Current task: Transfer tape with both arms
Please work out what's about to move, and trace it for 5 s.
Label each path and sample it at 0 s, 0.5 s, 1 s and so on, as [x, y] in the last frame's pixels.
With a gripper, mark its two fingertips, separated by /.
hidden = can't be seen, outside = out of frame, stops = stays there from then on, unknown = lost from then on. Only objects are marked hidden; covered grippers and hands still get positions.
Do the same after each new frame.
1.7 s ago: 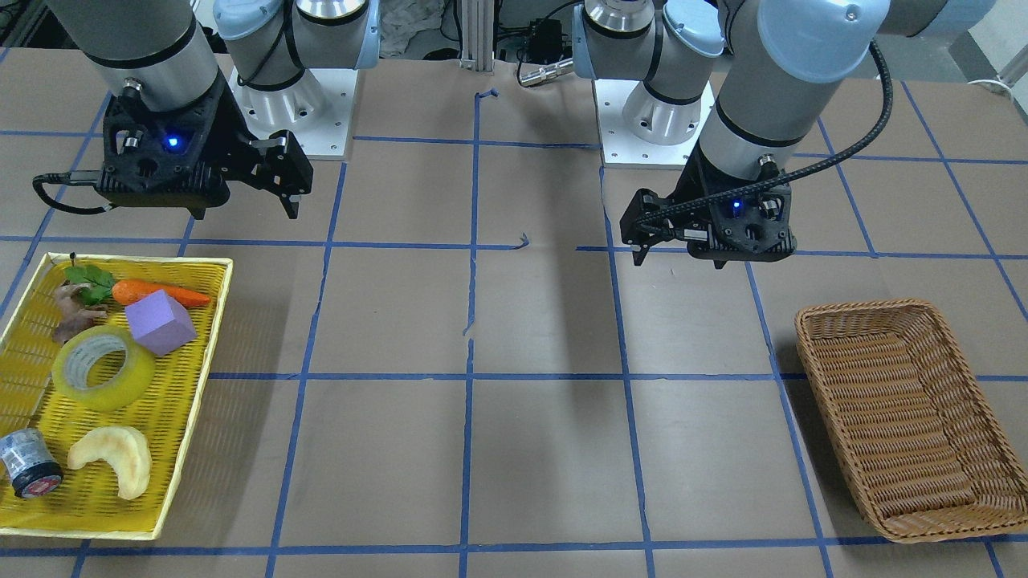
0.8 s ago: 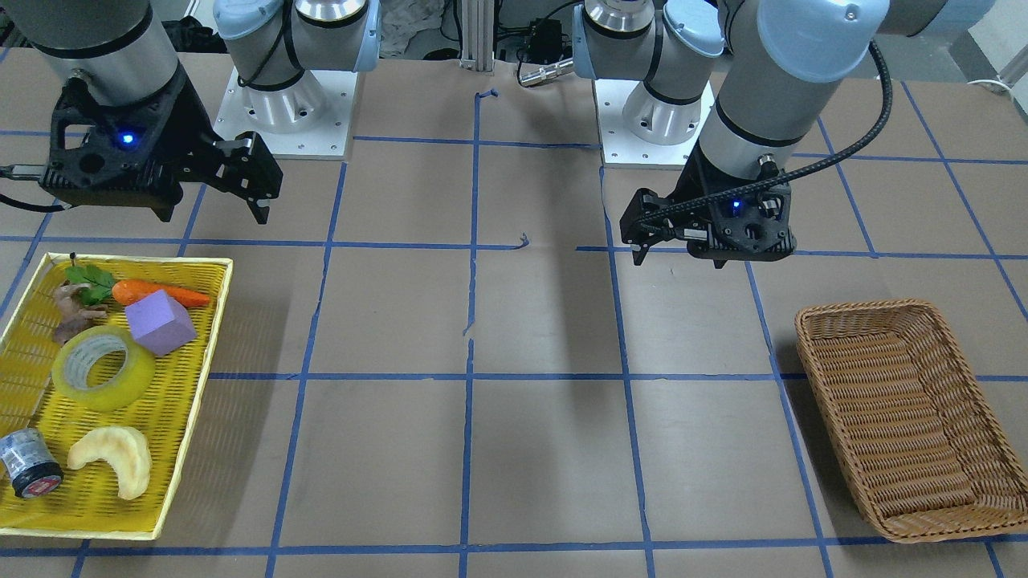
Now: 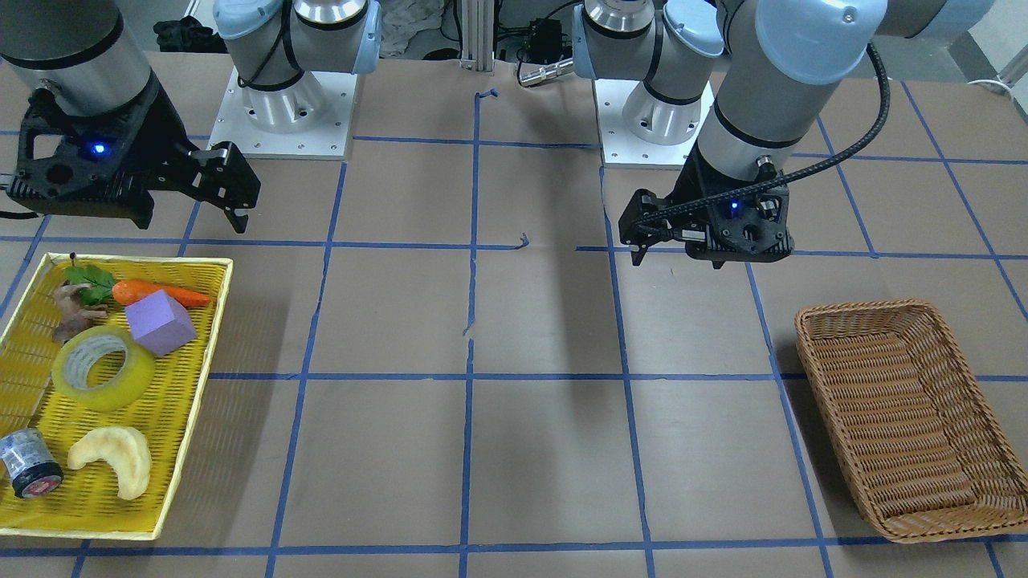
yellow tape roll: [103, 368] [103, 368] [103, 368] [103, 368] [103, 368] [103, 368] [103, 359] [74, 368] [141, 390] [242, 416] [372, 447]
robot's right gripper: [241, 225]/[153, 222] [224, 246]/[133, 244] [181, 280]/[88, 287] [96, 324]/[7, 346] [75, 357]/[0, 381] [87, 364]/[28, 385] [89, 363]/[56, 375] [47, 377]/[31, 382] [58, 402]/[38, 408] [221, 420]/[203, 423] [376, 452]/[360, 453]

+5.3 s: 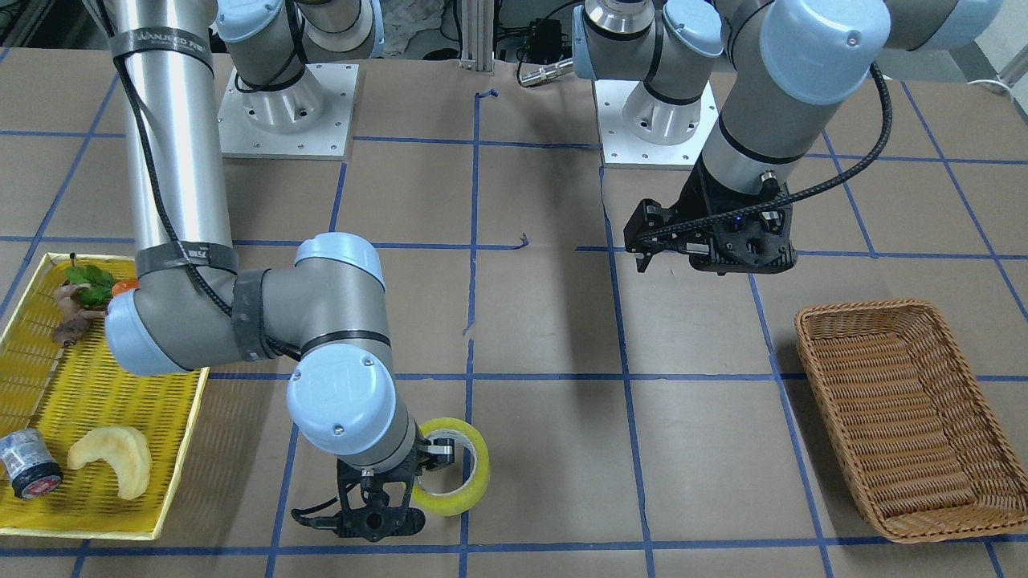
yellow tape roll: [447, 466] [460, 466] [472, 466] [472, 466] [472, 466] [472, 466] [472, 466] [472, 466] [472, 466] [504, 456] [538, 446]
robot's left gripper: [713, 270]/[641, 267] [715, 270]/[643, 268] [716, 273]/[644, 271] [706, 304]/[631, 300] [664, 339]/[587, 331] [580, 412]/[508, 403] [548, 467]/[479, 459] [544, 472]/[479, 464] [541, 464]/[482, 458] [528, 457]/[497, 453] [548, 448]/[533, 446]
robot's right gripper: [418, 462]/[402, 462] [450, 459]/[433, 459] [471, 448]/[410, 450] [432, 372]/[357, 374] [338, 260]/[255, 262] [308, 218]/[222, 222] [257, 225]/[167, 225] stops

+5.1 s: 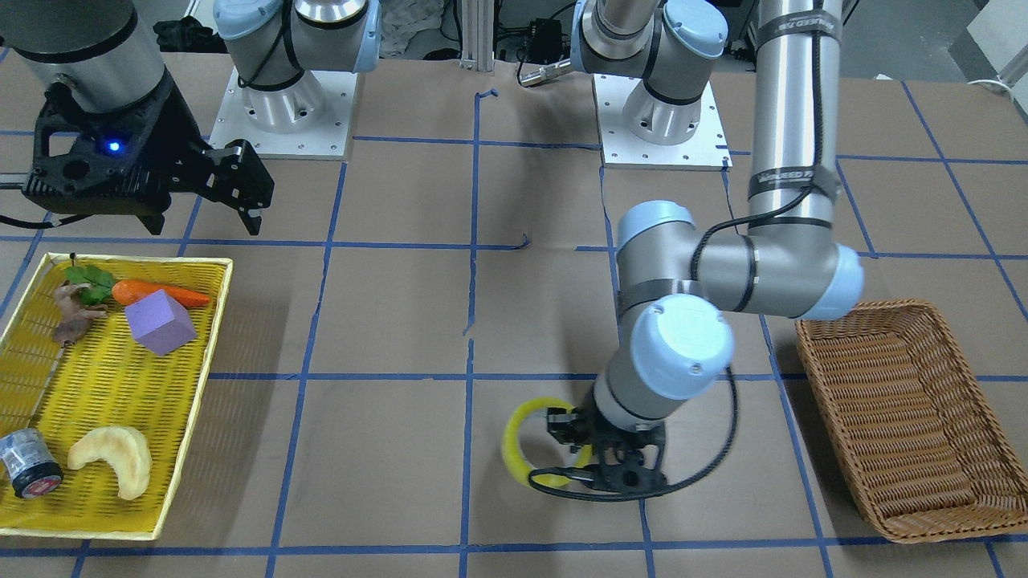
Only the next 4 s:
yellow tape roll: [548, 443] [737, 403] [869, 378] [885, 387] [902, 395] stops
robot's left gripper: [588, 446]/[574, 445] [790, 416]/[775, 415] [927, 370]/[913, 368] [929, 387]/[915, 385] [967, 405]/[920, 401] [890, 389]/[821, 391] [761, 328]/[689, 332] [722, 284]/[646, 285] [724, 267]/[647, 269]

